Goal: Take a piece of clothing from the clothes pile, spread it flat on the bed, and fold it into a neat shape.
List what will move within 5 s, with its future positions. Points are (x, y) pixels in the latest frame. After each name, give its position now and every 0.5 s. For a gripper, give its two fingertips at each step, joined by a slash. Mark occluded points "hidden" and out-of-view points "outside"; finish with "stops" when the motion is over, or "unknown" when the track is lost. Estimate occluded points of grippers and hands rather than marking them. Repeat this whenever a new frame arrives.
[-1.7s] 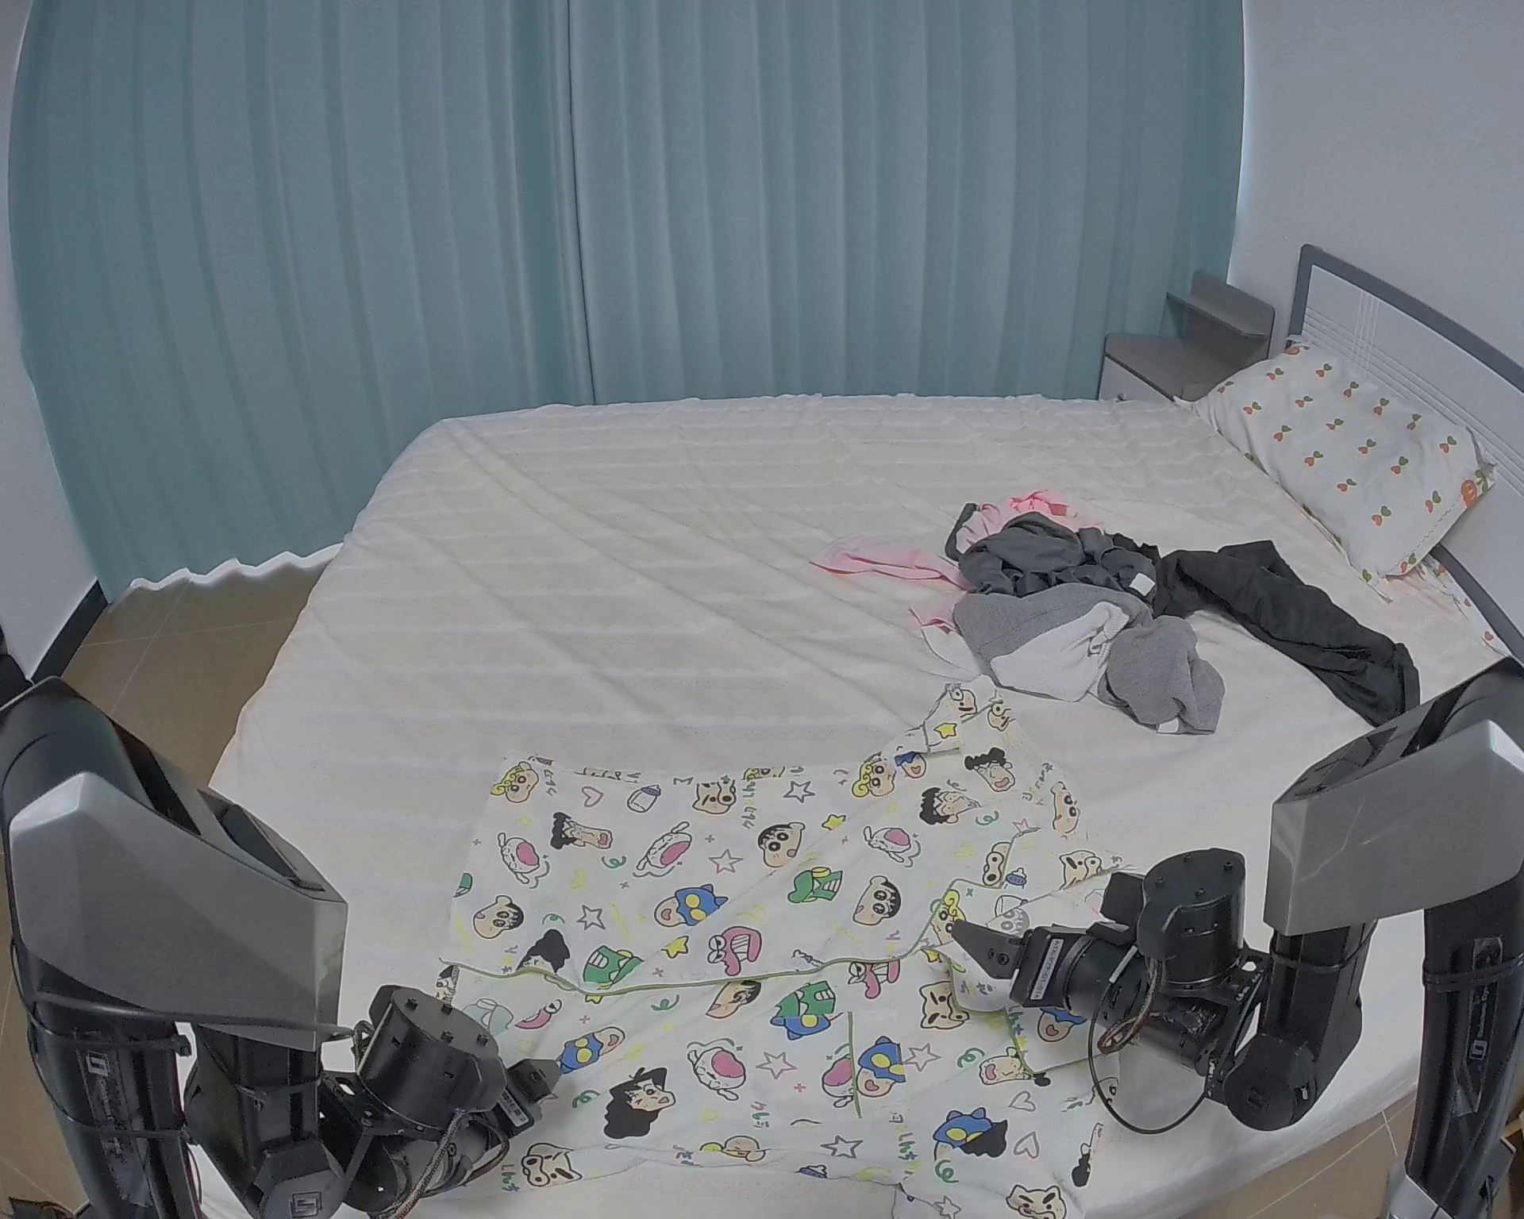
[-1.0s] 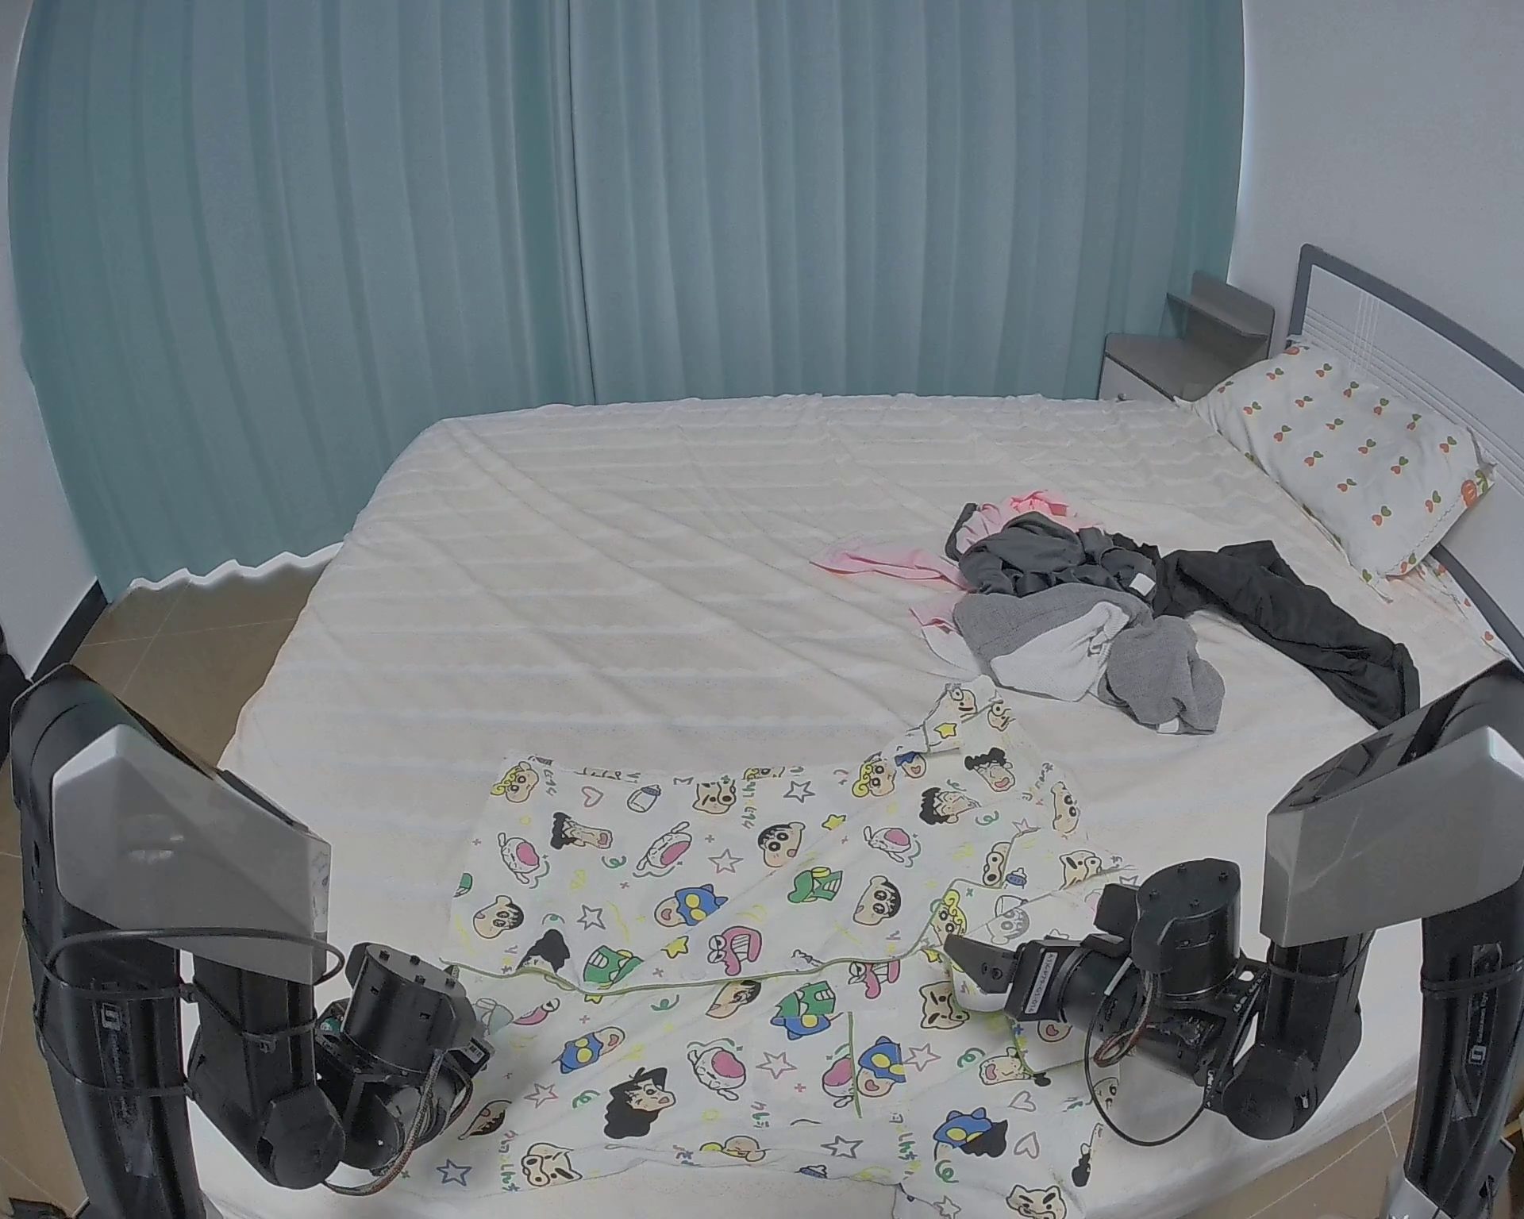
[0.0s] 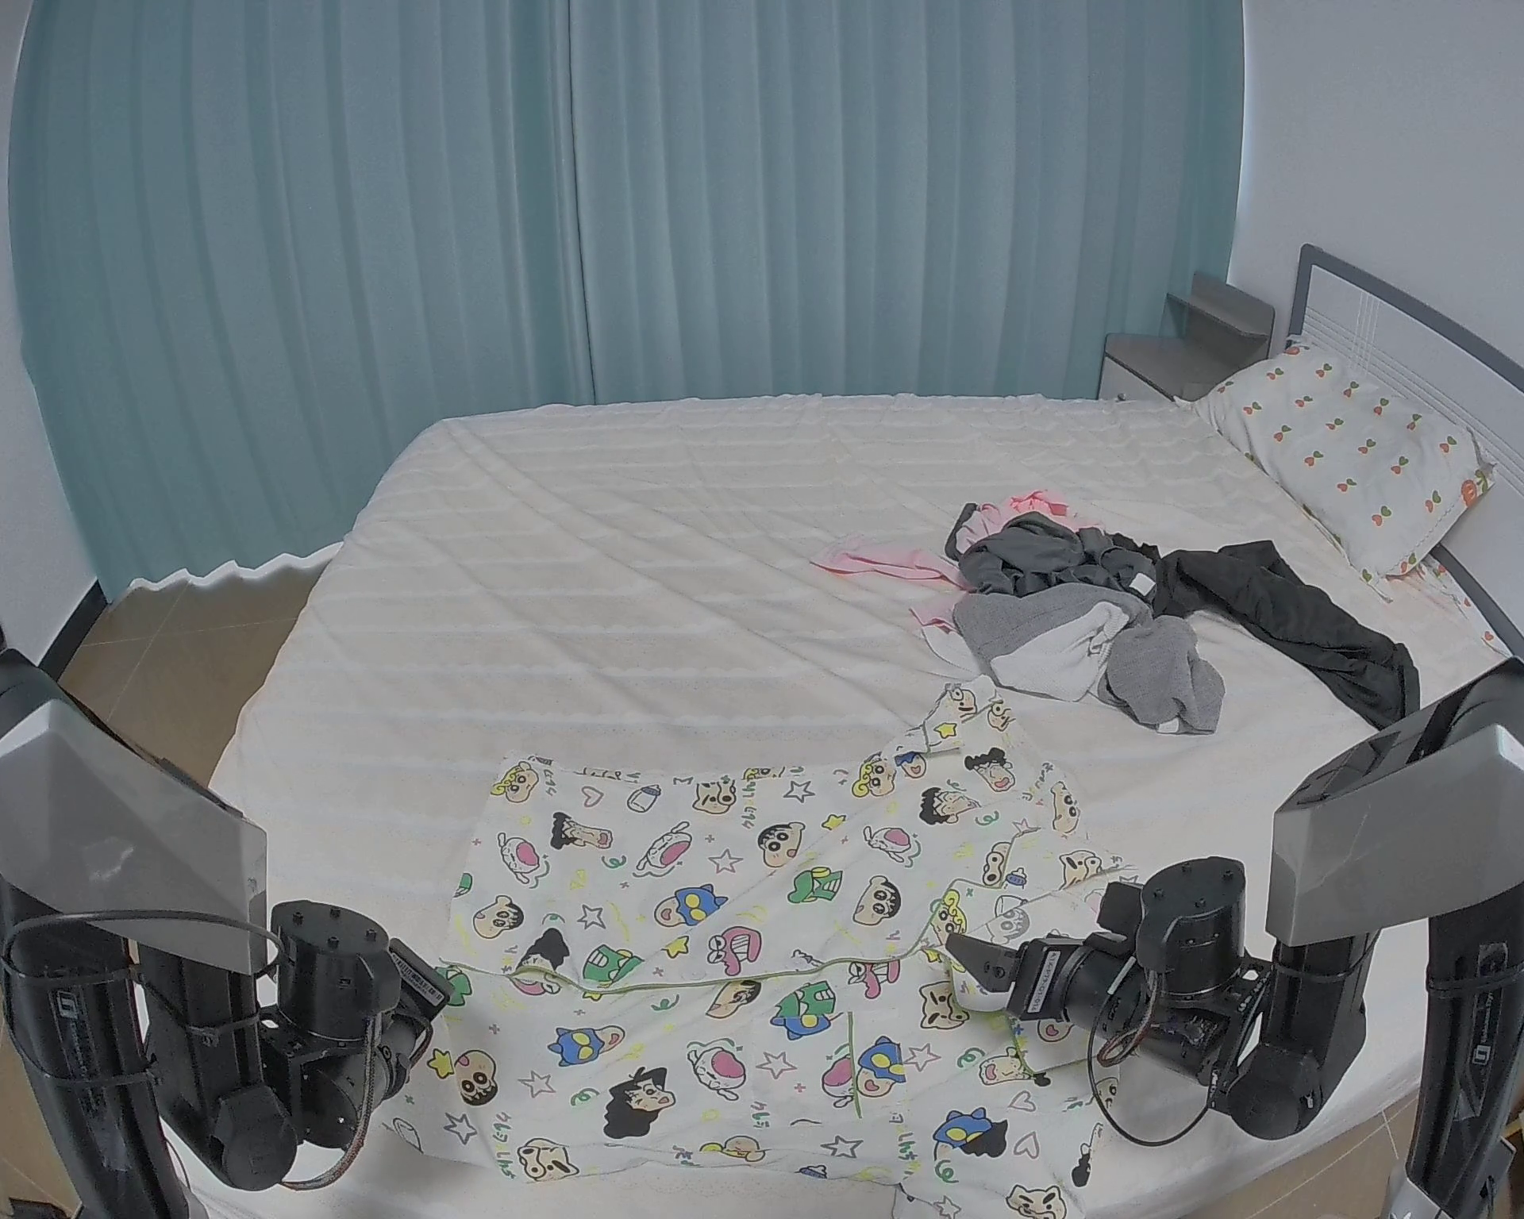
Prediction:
cartoon print pajama shirt: (786, 971) (782, 971) (781, 973) (781, 974) (781, 974) (781, 974) (779, 974) (779, 972) (781, 973) (782, 939) (784, 896)
robot's left gripper: (408, 972)/(411, 969) (404, 951)/(407, 948) (401, 985)/(404, 983) (339, 1013)/(417, 961) (369, 1018)/(447, 974) (397, 1012)/(459, 975) (406, 976)/(409, 974) (393, 949)/(406, 941) (359, 987)/(436, 945) (366, 985)/(435, 933) (362, 978)/(429, 921)
robot's right gripper: (956, 935)/(1050, 940) (957, 933)/(1050, 937) (955, 936)/(1049, 940) (954, 942)/(1049, 944) (954, 945)/(1049, 946) (951, 949)/(1046, 950) (952, 951)/(1047, 951) (949, 953)/(1044, 953) (952, 957)/(1048, 956) (960, 960)/(1056, 959) (946, 981)/(1044, 975)

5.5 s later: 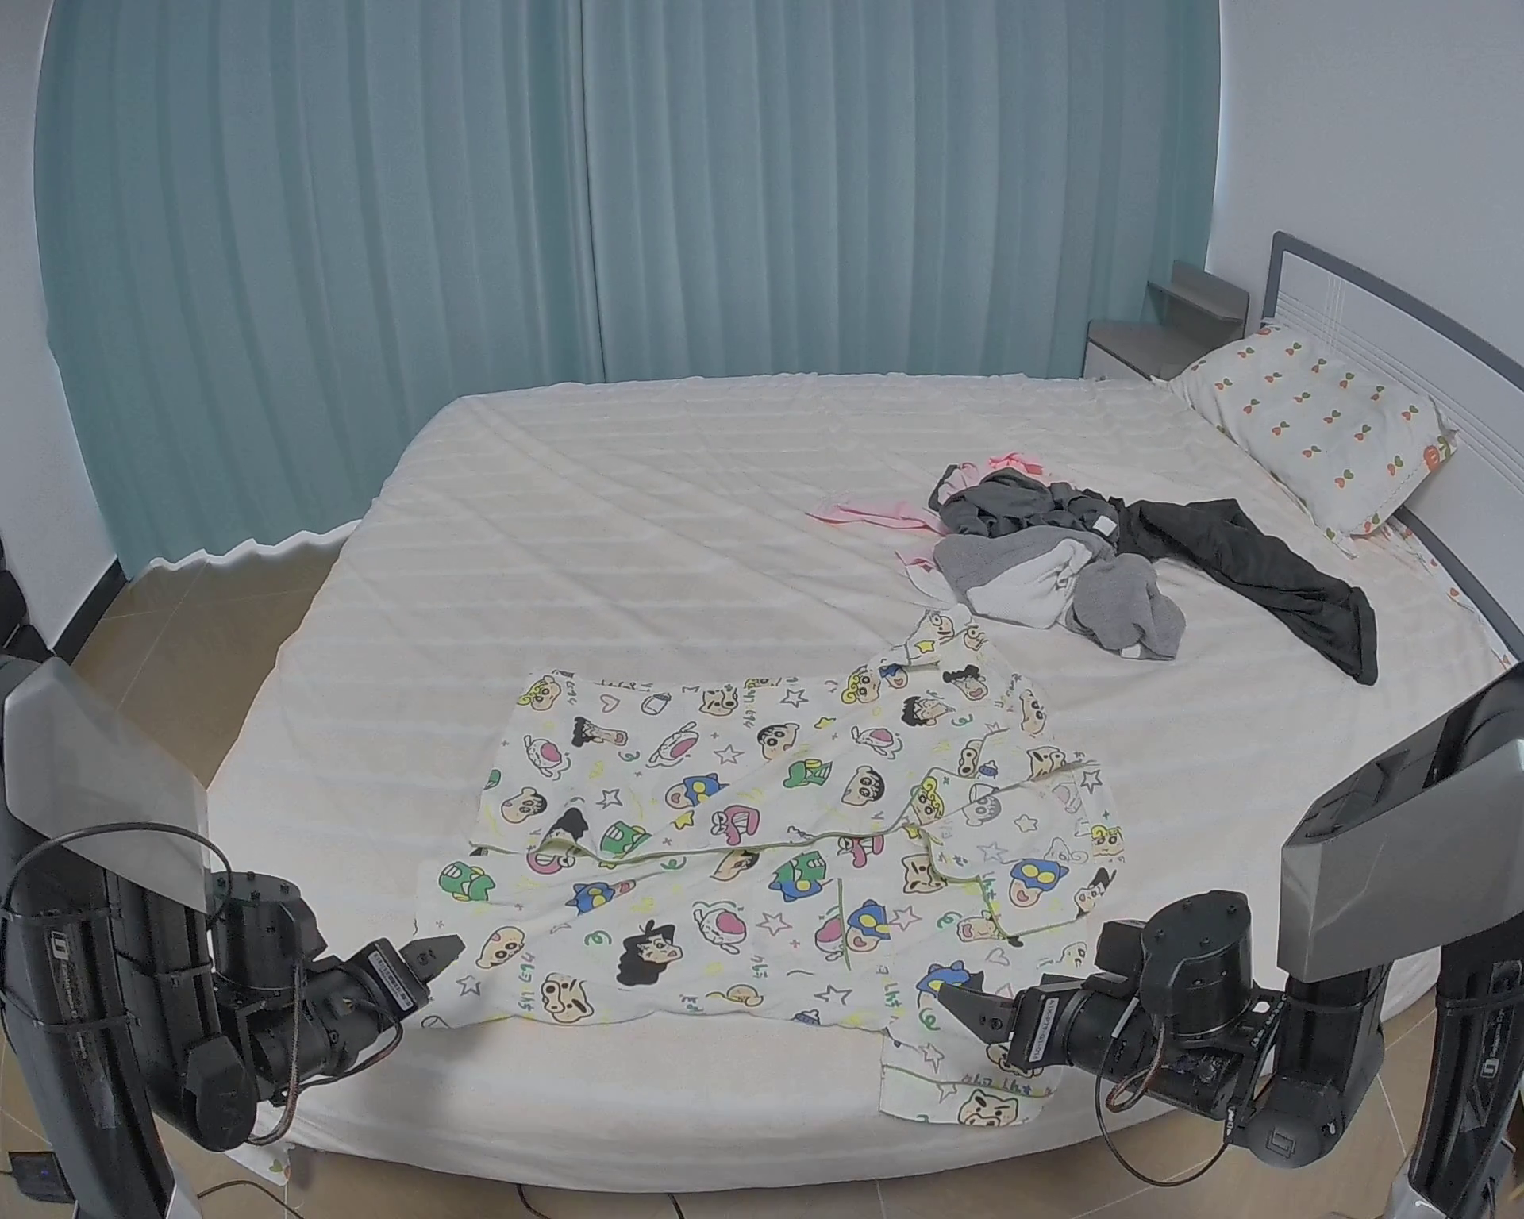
cartoon print pajama shirt: (786, 852) (785, 834) (783, 817) (782, 816) (780, 815) (779, 814) (781, 814) (782, 816) (781, 826) (771, 849) (770, 871)
robot's left gripper: (384, 1003)/(461, 953) (441, 1019)/(514, 957) (453, 988)/(531, 930) (462, 980)/(530, 930) (456, 959)/(458, 958) (451, 961)/(454, 958) (464, 964)/(466, 962) (468, 970)/(471, 968) (472, 998)/(475, 996) (464, 1033)/(467, 1032) (464, 1067)/(467, 1066)
robot's right gripper: (948, 985)/(1045, 979) (948, 985)/(1045, 979) (948, 983)/(1045, 978) (949, 986)/(1046, 980) (977, 1004)/(1072, 995) (978, 1046)/(1072, 1028) (952, 1019)/(1042, 992) (983, 1017)/(986, 1016) (1003, 1041)/(1006, 1040) (1014, 1079)/(1017, 1077) (1032, 1120)/(1035, 1117)

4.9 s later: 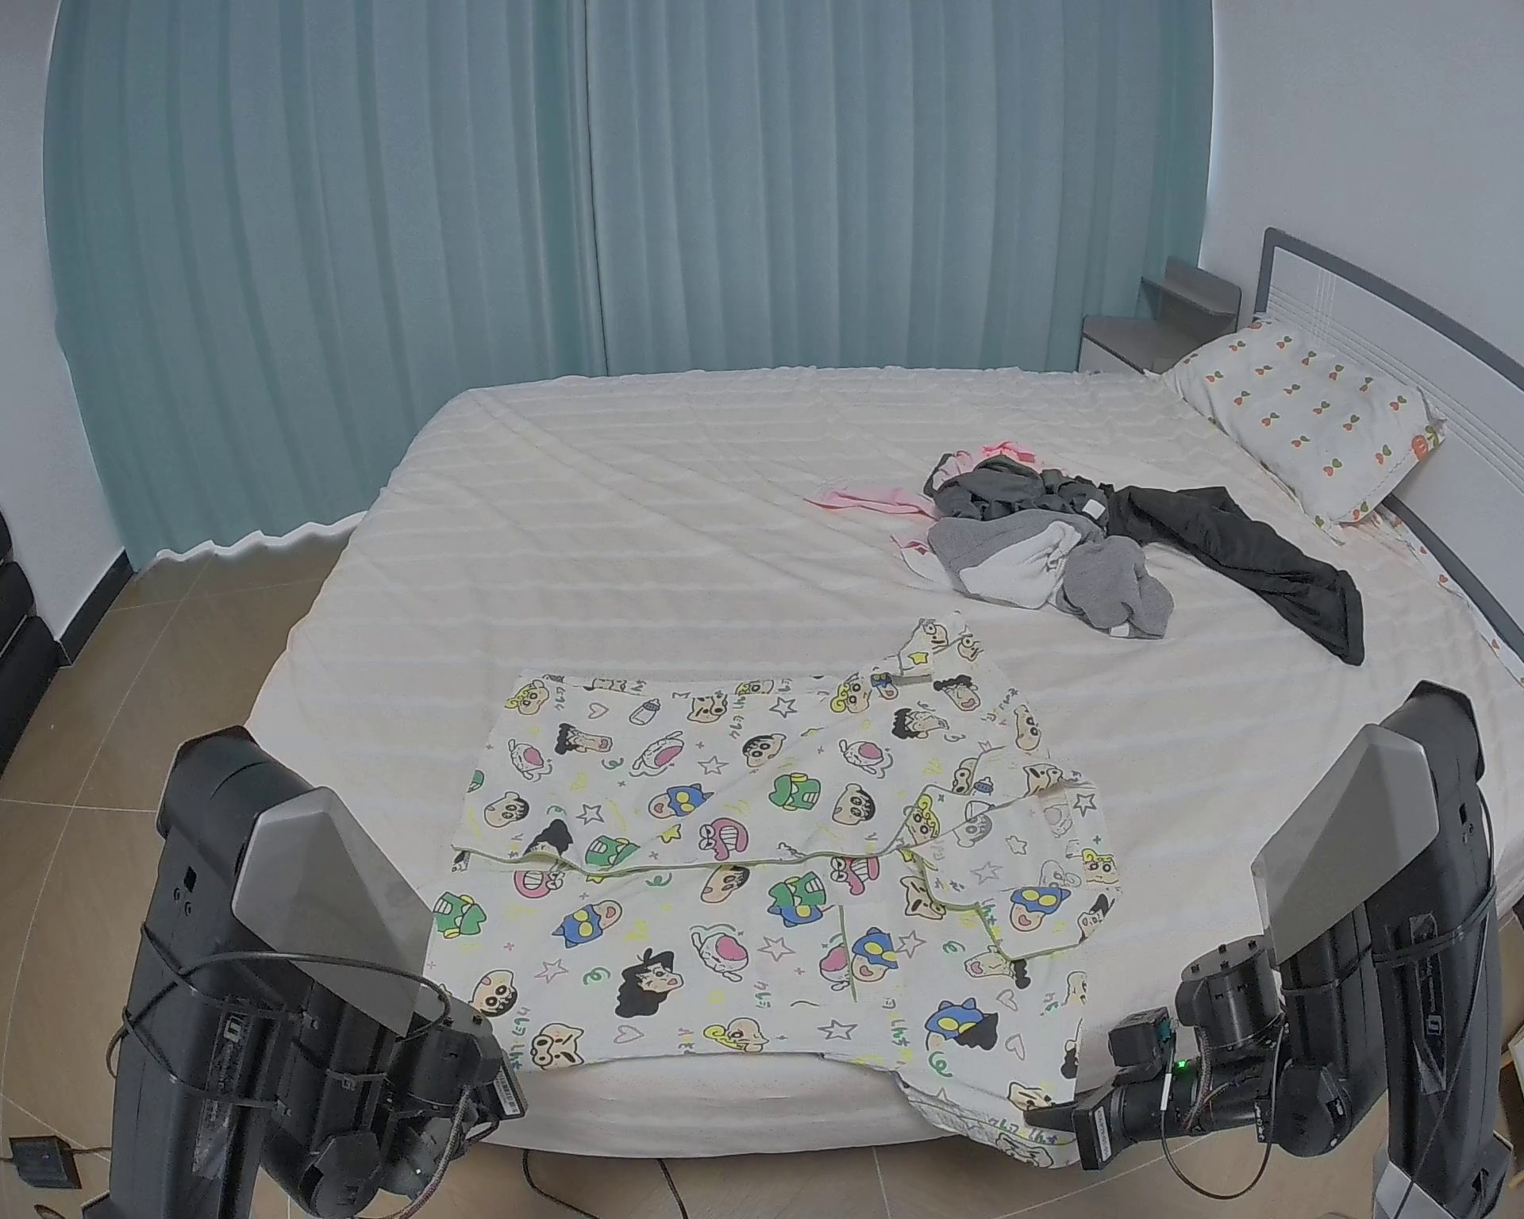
cartoon print pajama shirt: (769, 871) (771, 869) (779, 841) (777, 843) (776, 846) (778, 847) (784, 833) stops
robot's left gripper: (466, 1063)/(469, 1063) (471, 1019)/(474, 1018) (450, 913)/(453, 912) (429, 927)/(433, 927) (418, 951)/(422, 951) (429, 936)/(433, 936) (465, 863)/(469, 863) (502, 833)/(506, 833) (497, 824)/(548, 819) (431, 812)/(522, 778) (411, 878)/(485, 814)
robot's right gripper: (1032, 1118)/(1035, 1116) (1046, 1079)/(1049, 1077) (1071, 998)/(1074, 996) (1084, 970)/(1087, 968) (1097, 988)/(1100, 986) (1095, 992)/(1098, 990) (1067, 928)/(1070, 927) (1053, 896)/(1056, 895) (1036, 874)/(1042, 874) (1044, 839)/(1121, 854) (1035, 818)/(1102, 870)

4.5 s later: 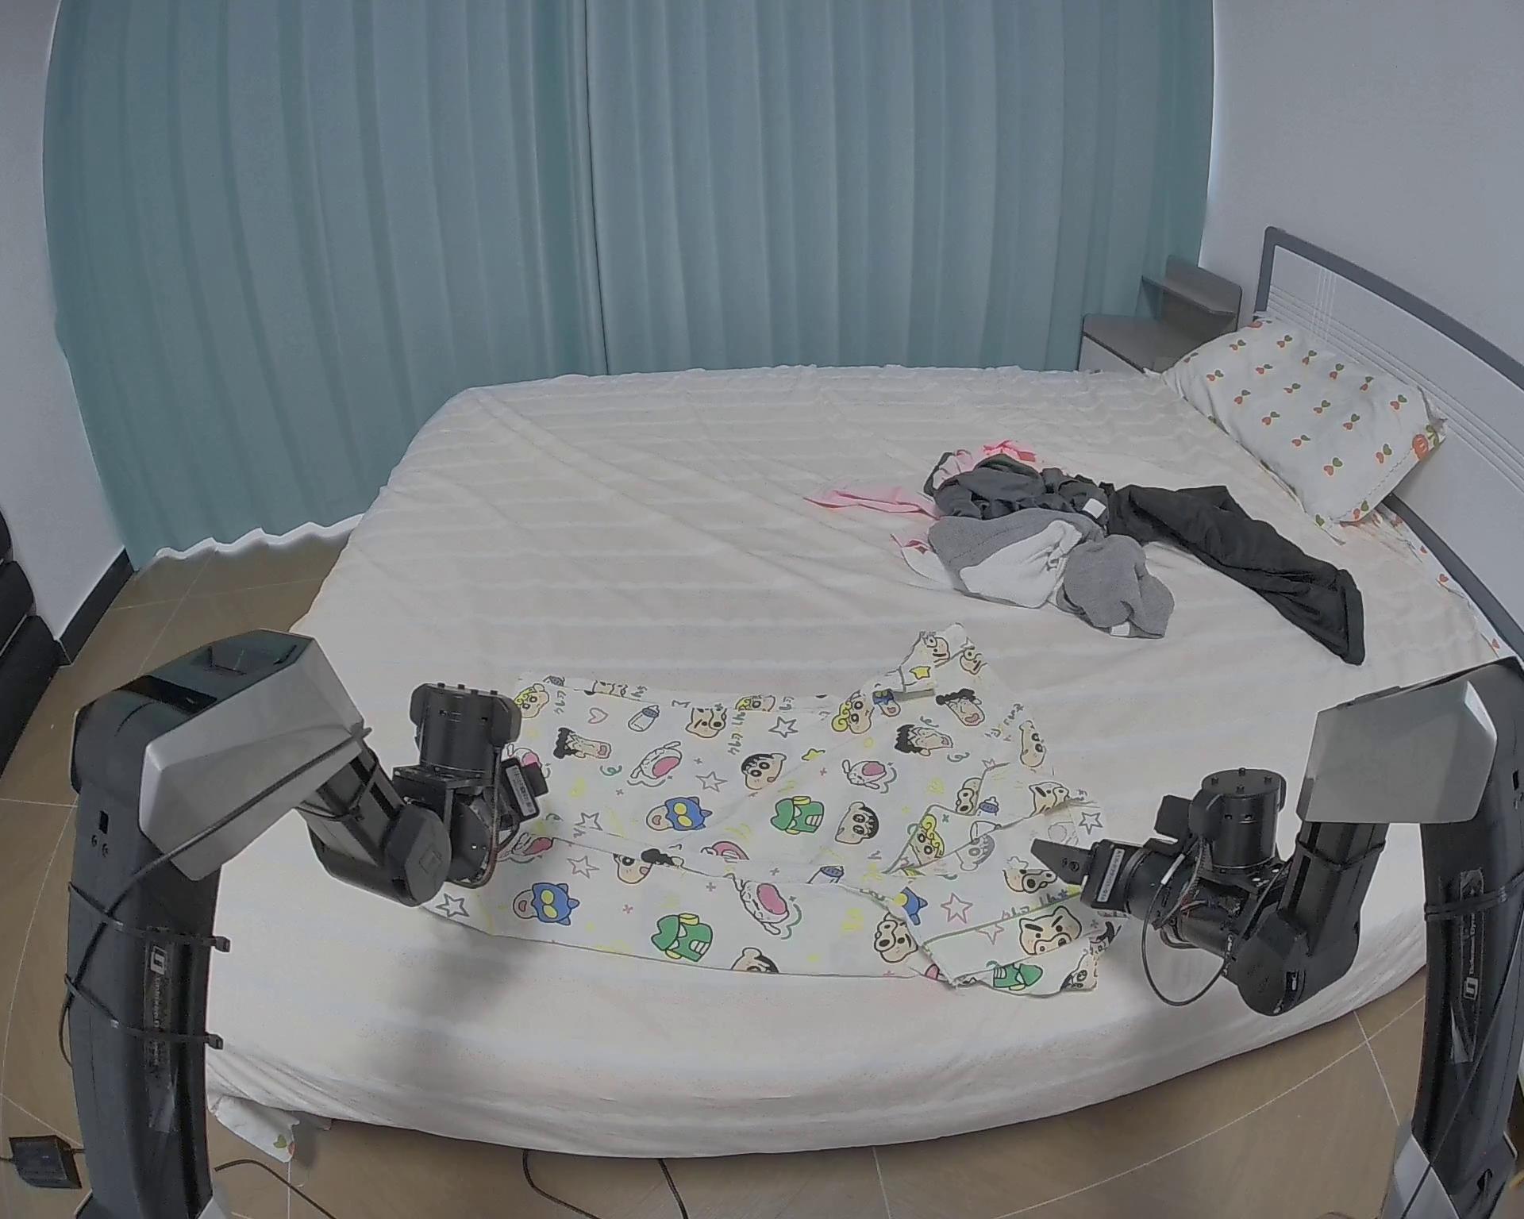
robot's left gripper: (431, 812)/(522, 778) (411, 878)/(485, 814) (431, 923)/(486, 847) (439, 966)/(495, 895) (439, 971)/(496, 901) (439, 964)/(498, 895) (442, 973)/(501, 905) stops
robot's right gripper: (1044, 839)/(1121, 854) (1035, 818)/(1102, 870) (975, 911)/(1044, 966) (982, 907)/(1049, 963) (1023, 917)/(1029, 922) (1005, 883)/(1008, 886) (998, 875)/(1001, 877) (1004, 937)/(1007, 940) (1015, 985)/(1020, 988) (961, 972)/(1056, 1008) (965, 887)/(1051, 933)

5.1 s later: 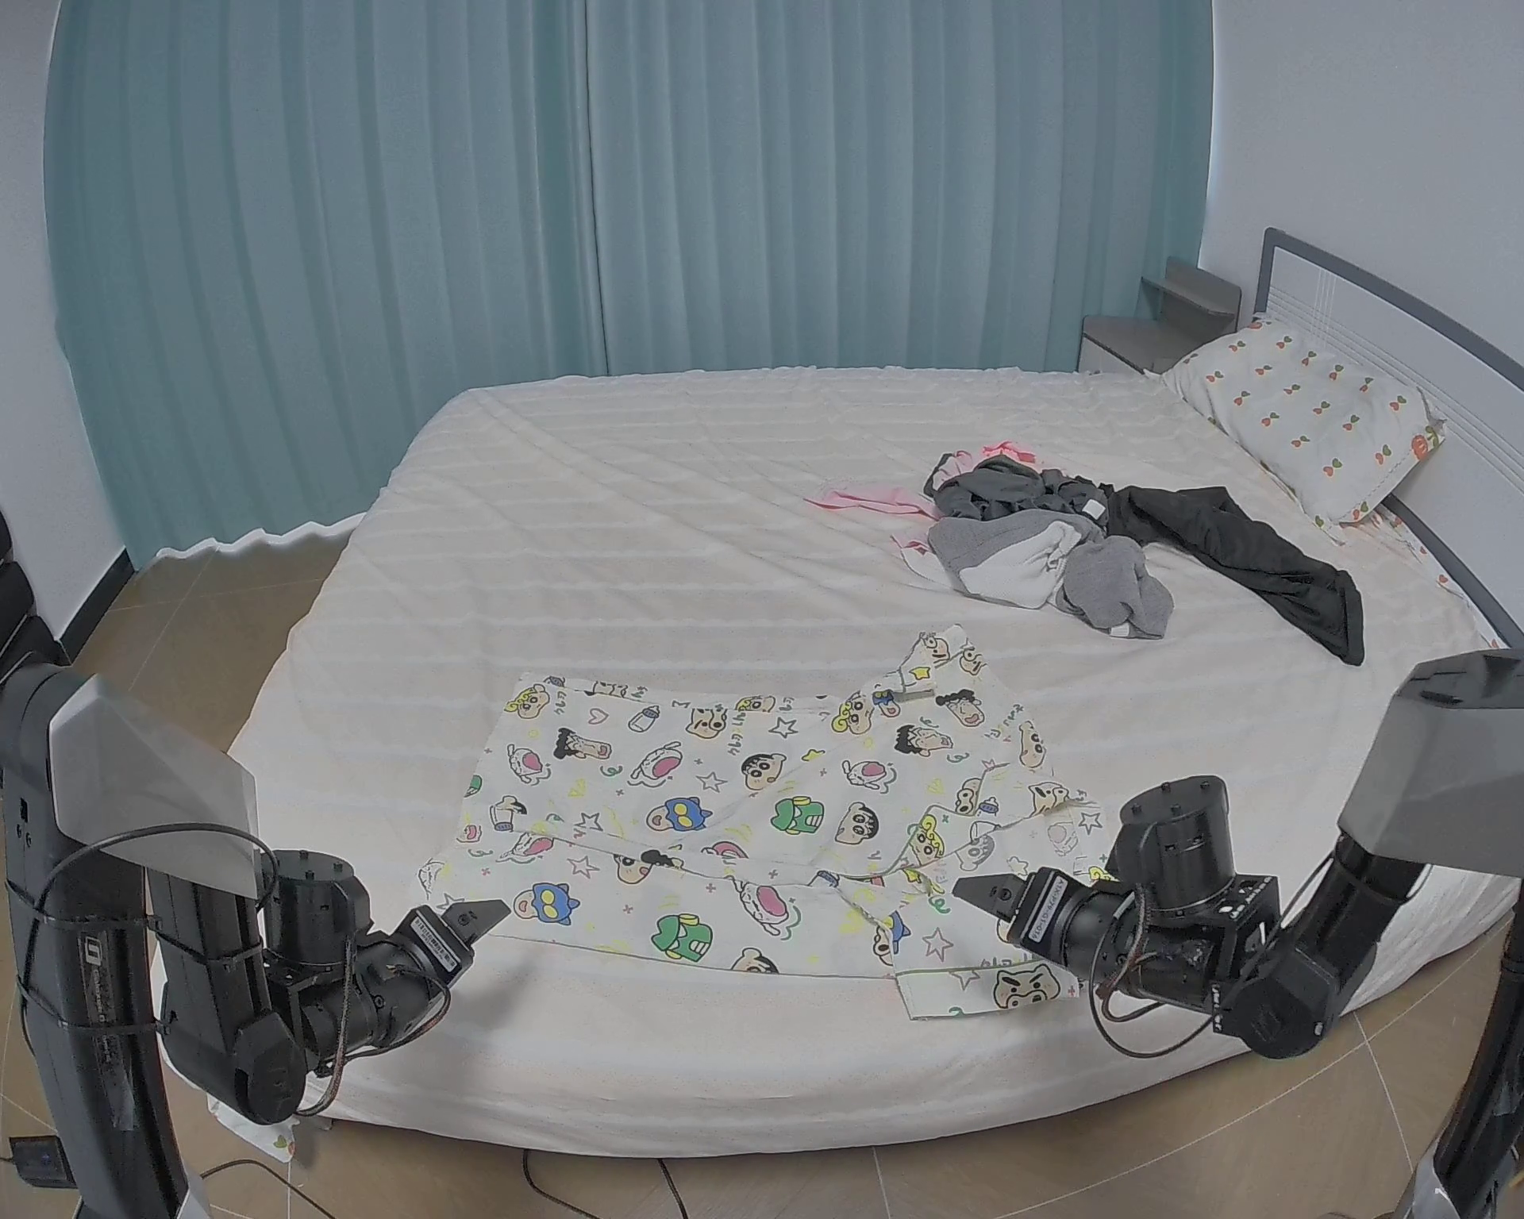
cartoon print pajama shirt: (783, 836) (783, 842) (783, 848) (783, 855) (786, 912) stops
robot's left gripper: (443, 978)/(503, 911) (443, 976)/(503, 909) (442, 962)/(501, 894) (438, 959)/(500, 895) (430, 951)/(502, 899) (414, 921)/(505, 912) (423, 905)/(508, 916) (432, 931)/(514, 944) (450, 944)/(453, 944) (439, 963)/(443, 963) (412, 982)/(463, 991)
robot's right gripper: (964, 884)/(1047, 931) (990, 846)/(1059, 900) (1029, 803)/(1082, 870) (1022, 823)/(1077, 889) (1011, 832)/(1067, 896) (1008, 839)/(1065, 903) (1000, 850)/(1059, 912) stops

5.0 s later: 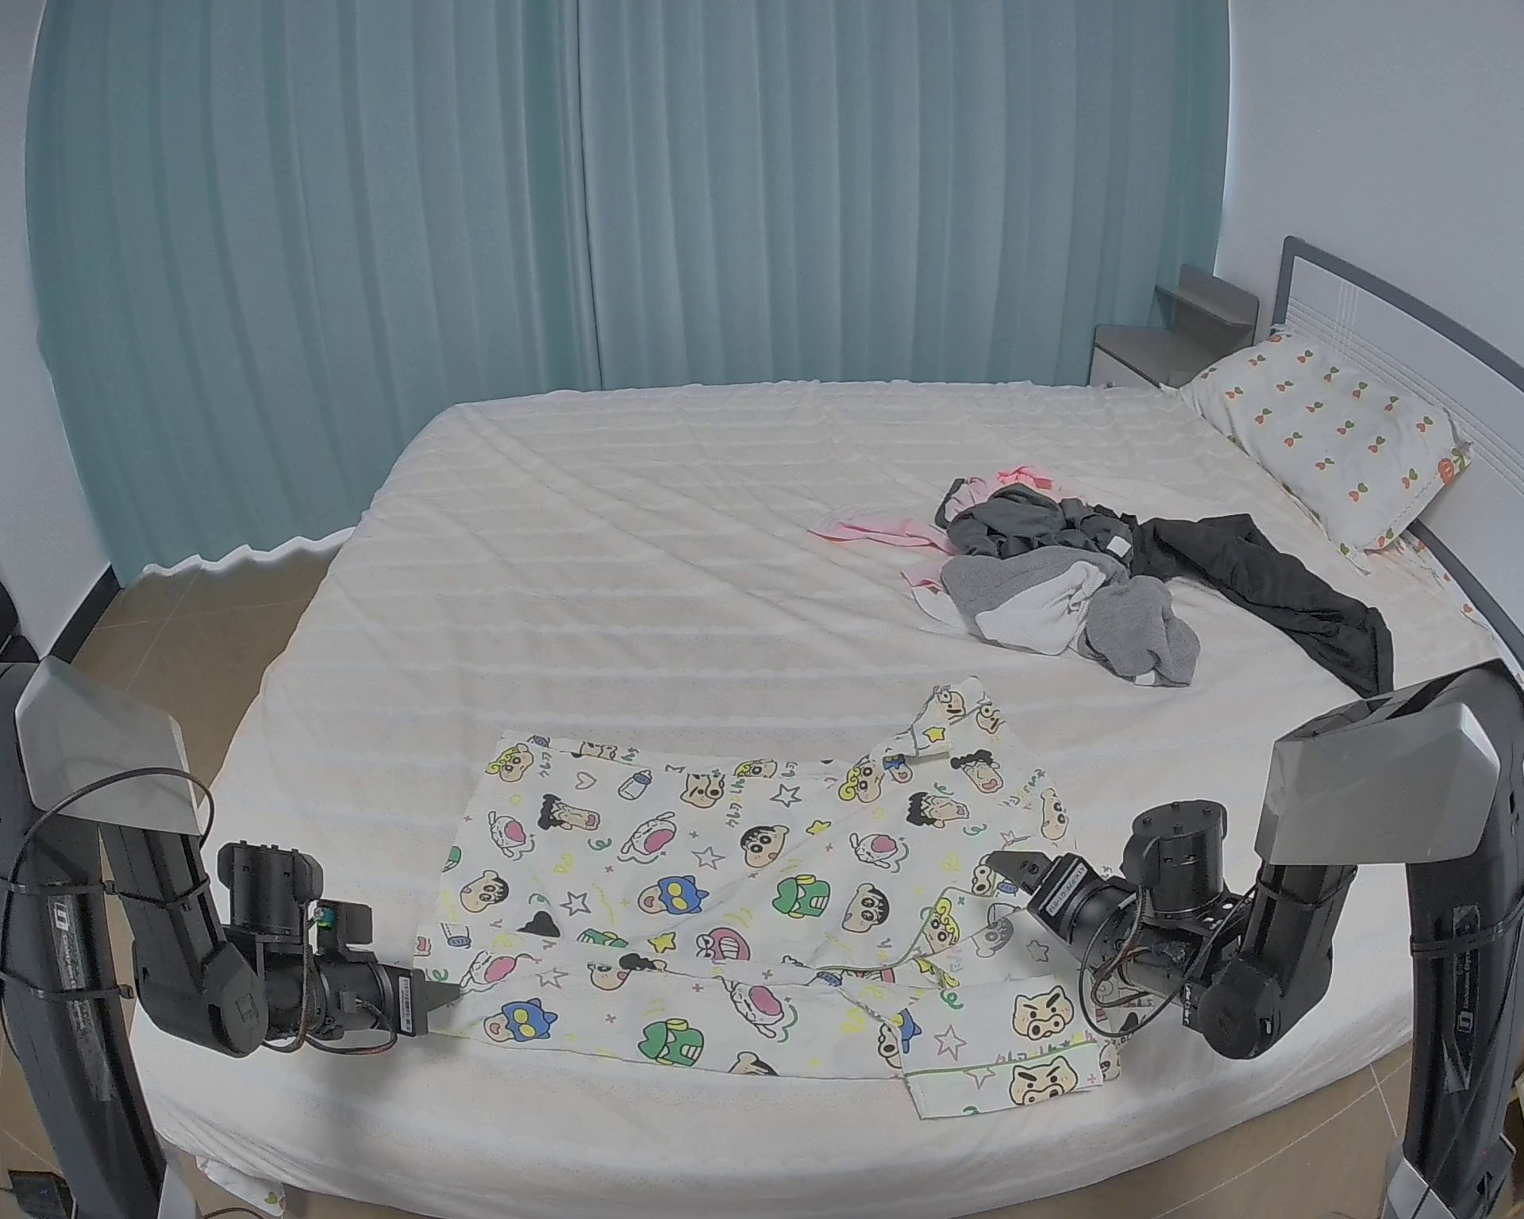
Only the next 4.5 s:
robot's left gripper: (412, 982)/(463, 991) (384, 972)/(464, 974) (386, 997)/(446, 975) (386, 1008)/(445, 985) (386, 1013)/(446, 991) (386, 1014)/(446, 991) (386, 1009)/(446, 988) (349, 955)/(420, 942) (407, 936)/(484, 940) (437, 938)/(517, 944)
robot's right gripper: (996, 859)/(1056, 920) (1029, 904)/(1100, 937) (1032, 959)/(1100, 961) (1046, 975)/(1064, 975) (1062, 961)/(1065, 961) (1069, 883)/(1072, 884) (1061, 881)/(1066, 883) (1035, 886)/(1100, 904) (1026, 910)/(1093, 925) (1022, 917)/(1091, 931)

